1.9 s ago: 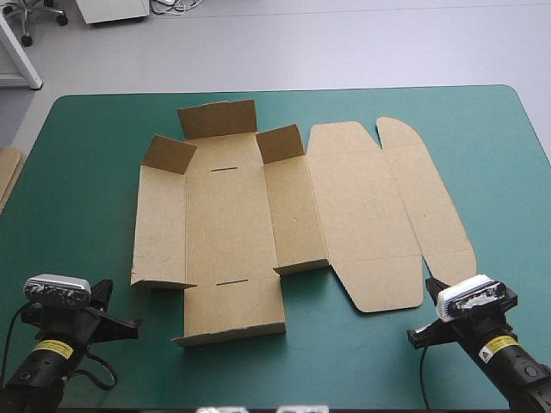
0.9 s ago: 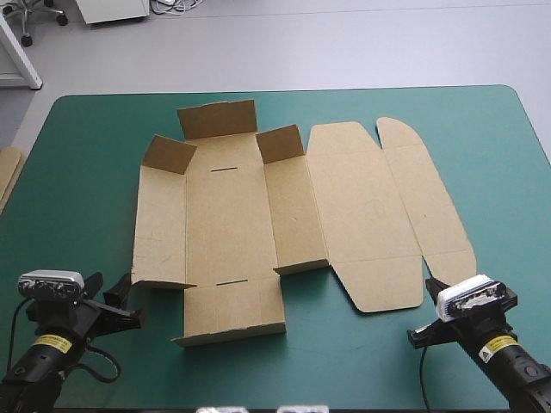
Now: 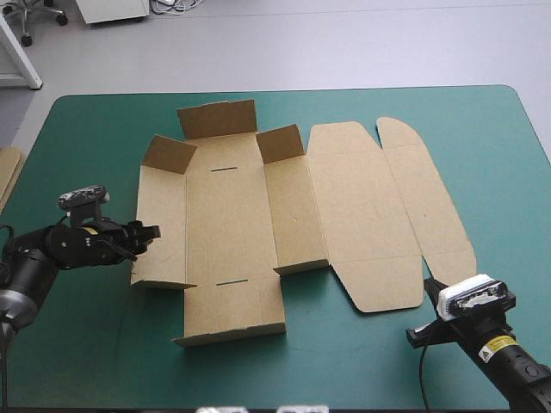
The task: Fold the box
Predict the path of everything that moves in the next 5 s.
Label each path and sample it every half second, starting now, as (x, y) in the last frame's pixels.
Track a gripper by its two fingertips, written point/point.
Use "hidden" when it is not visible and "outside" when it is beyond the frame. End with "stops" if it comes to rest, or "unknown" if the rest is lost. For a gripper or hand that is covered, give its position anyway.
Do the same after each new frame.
brown cardboard box: (294, 219) (294, 219) (294, 219) (295, 219) (301, 218) (302, 219) (294, 227) (292, 247) (293, 261) (310, 262) (327, 264)
left gripper: (139, 223)/(145, 250) (141, 229)/(132, 253) (157, 246)/(141, 261) (179, 246)/(157, 261) (183, 244)/(174, 253) (182, 233)/(177, 238) (182, 214)/(176, 216) (220, 193)/(215, 191) (256, 171)/(252, 165) (270, 161)/(268, 153) (278, 172)/(276, 163)
right gripper: (425, 281)/(431, 279) (425, 281)/(431, 279) (425, 281)/(431, 279) (425, 281)/(431, 279) (425, 281)/(431, 279) (425, 281)/(431, 279) (425, 281)/(431, 279) (426, 282)/(432, 280) (426, 283)/(432, 281) (434, 284)/(440, 281) (439, 282)/(444, 279)

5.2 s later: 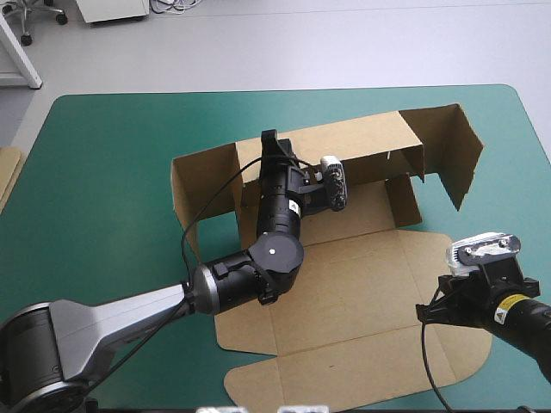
brown cardboard box: (336, 262) (332, 277) (334, 279) (335, 281) (335, 281) (334, 281) (333, 281) stops
left gripper: (281, 178)/(279, 169) (281, 196)/(281, 187) (284, 197)/(283, 188) (286, 197)/(285, 188) (286, 197)/(285, 188) (285, 197)/(284, 188) stops
right gripper: (439, 281)/(443, 277) (438, 260)/(442, 255) (448, 200)/(450, 194) (457, 140)/(458, 133) (459, 139)/(460, 133) (452, 147)/(453, 141) (432, 168)/(431, 163) (423, 184)/(421, 179) (416, 203)/(415, 198) (409, 222)/(408, 216) (396, 228)/(394, 223)

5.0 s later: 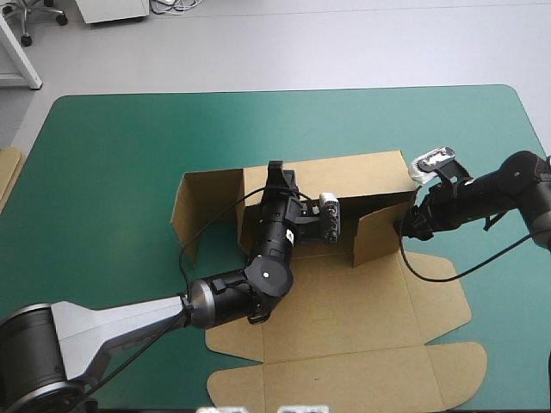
left gripper: (282, 196)/(281, 188) (282, 196)/(281, 188) (280, 196)/(280, 187) (278, 195)/(277, 186) (275, 194)/(274, 185) (288, 192)/(276, 169) (303, 190)/(279, 151) (305, 186)/(272, 137) (229, 169)/(208, 142) (153, 151)/(145, 146) (119, 147)/(117, 153)
right gripper: (396, 228)/(394, 223) (387, 226)/(386, 220) (384, 223)/(387, 217) (382, 219)/(390, 213) (380, 215)/(393, 209) (379, 214)/(392, 209) (378, 214)/(391, 209) (377, 214)/(389, 209) (380, 208)/(392, 205) (383, 203)/(394, 200) (384, 194)/(396, 192)

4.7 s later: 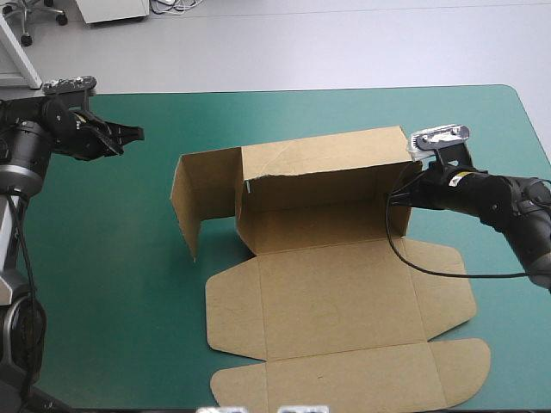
brown cardboard box: (325, 274) (328, 272) (330, 271) (332, 267) (332, 259) (331, 257) (341, 223) (347, 174) (329, 148) (330, 149) (340, 150)
left gripper: (115, 143)/(114, 149) (122, 150)/(120, 156) (128, 158)/(126, 164) (133, 163)/(131, 169) (133, 163)/(131, 169) (133, 165)/(131, 171) (129, 163)/(127, 168) (131, 155)/(130, 160) (166, 137)/(166, 143) (195, 119)/(196, 124) (224, 100)/(225, 105)
right gripper: (384, 200)/(395, 198) (384, 188)/(397, 186) (383, 176)/(398, 174) (384, 166)/(400, 163) (386, 159)/(403, 160) (381, 169)/(398, 168) (398, 142)/(411, 141) (424, 97)/(433, 96) (437, 67)/(447, 67) (437, 69)/(448, 69) (434, 72)/(444, 72)

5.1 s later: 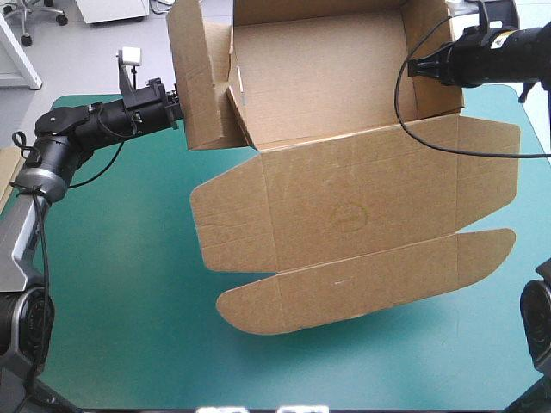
brown cardboard box: (342, 151) (354, 151) (354, 153) (351, 155) (341, 163) (330, 172) (320, 180) (296, 195) (290, 212) (286, 241) (284, 238)
left gripper: (228, 97)/(229, 102) (248, 86)/(248, 92) (251, 83)/(251, 89) (252, 83)/(253, 90) (255, 87)/(249, 94) (258, 91)/(246, 98) (260, 95)/(242, 103) (235, 125)/(213, 131) (216, 144)/(203, 147) (222, 163)/(213, 164) (222, 162)/(211, 163)
right gripper: (433, 72)/(443, 72) (432, 73)/(443, 73) (430, 75)/(441, 75) (424, 81)/(435, 81) (411, 88)/(421, 87) (398, 94)/(408, 94) (384, 101)/(395, 100) (355, 117)/(365, 116) (341, 134)/(351, 133) (335, 161)/(344, 160) (334, 161)/(345, 160)

